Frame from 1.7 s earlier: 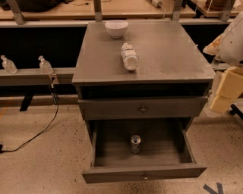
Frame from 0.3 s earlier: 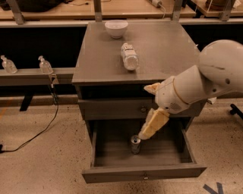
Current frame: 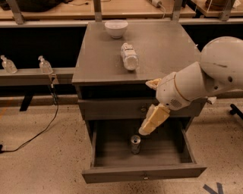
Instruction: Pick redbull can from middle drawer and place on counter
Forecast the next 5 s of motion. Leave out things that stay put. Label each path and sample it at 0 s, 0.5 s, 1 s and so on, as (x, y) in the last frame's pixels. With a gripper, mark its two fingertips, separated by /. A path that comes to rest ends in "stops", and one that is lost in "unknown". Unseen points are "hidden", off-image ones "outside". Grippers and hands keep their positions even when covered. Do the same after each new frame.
redbull can: (136, 144) (136, 144) (136, 144) (136, 144) (136, 144) (136, 144) (136, 144) (137, 144) (140, 139) (138, 134) (143, 125)
robot gripper: (146, 83)/(141, 132) (145, 84)/(139, 133) (139, 101)/(132, 147) (140, 110)/(129, 152) (140, 118)/(128, 156) (140, 126)/(127, 160) (140, 132)/(128, 156) (140, 133)/(132, 146) (144, 129)/(136, 138) (142, 123)/(135, 133) (146, 113)/(140, 125)

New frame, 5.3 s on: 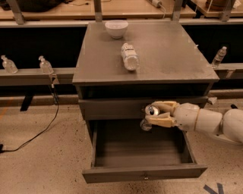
redbull can: (149, 118) (158, 99) (167, 83) (177, 68) (188, 53) (192, 48) (193, 47) (190, 52) (191, 54) (193, 55) (194, 55)
robot gripper: (151, 104)/(146, 118) (160, 84)/(154, 99) (166, 66)/(161, 80) (173, 51)/(169, 63) (183, 36)/(180, 48) (190, 29)/(185, 42) (194, 29)/(187, 40) (192, 34)/(185, 43) (194, 37)/(186, 45) (198, 37)/(188, 47) (204, 36)/(187, 53)

